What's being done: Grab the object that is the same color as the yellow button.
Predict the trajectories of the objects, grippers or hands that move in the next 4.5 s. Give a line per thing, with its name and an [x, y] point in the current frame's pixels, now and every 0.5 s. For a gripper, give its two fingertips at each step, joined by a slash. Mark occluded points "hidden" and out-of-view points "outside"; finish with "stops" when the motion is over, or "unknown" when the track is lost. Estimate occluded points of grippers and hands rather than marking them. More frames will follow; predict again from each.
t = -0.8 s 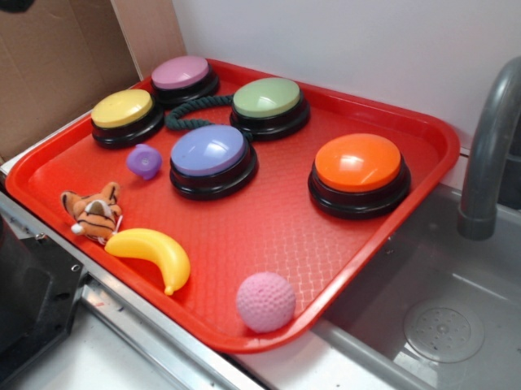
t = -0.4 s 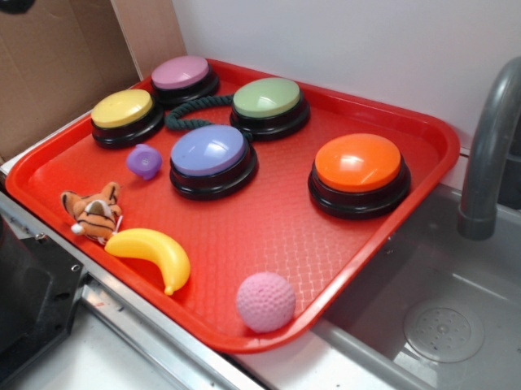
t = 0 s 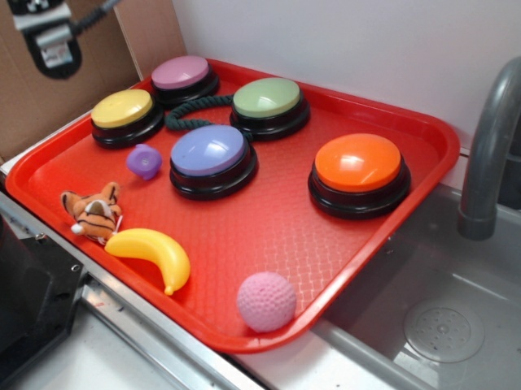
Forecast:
yellow toy banana: [155, 253] [155, 253] [155, 253] [155, 253] [155, 253] [172, 243] [180, 230] [182, 224] [153, 214] [118, 145]
robot's right gripper: [61, 34]/[79, 63] [150, 88]/[133, 134] [207, 158]/[163, 203] [218, 203]/[166, 240] [212, 232]/[157, 266] [236, 234]/[184, 268] [243, 239]/[207, 264] [240, 241]/[216, 259] [220, 216]/[201, 234] [165, 110]/[164, 127]

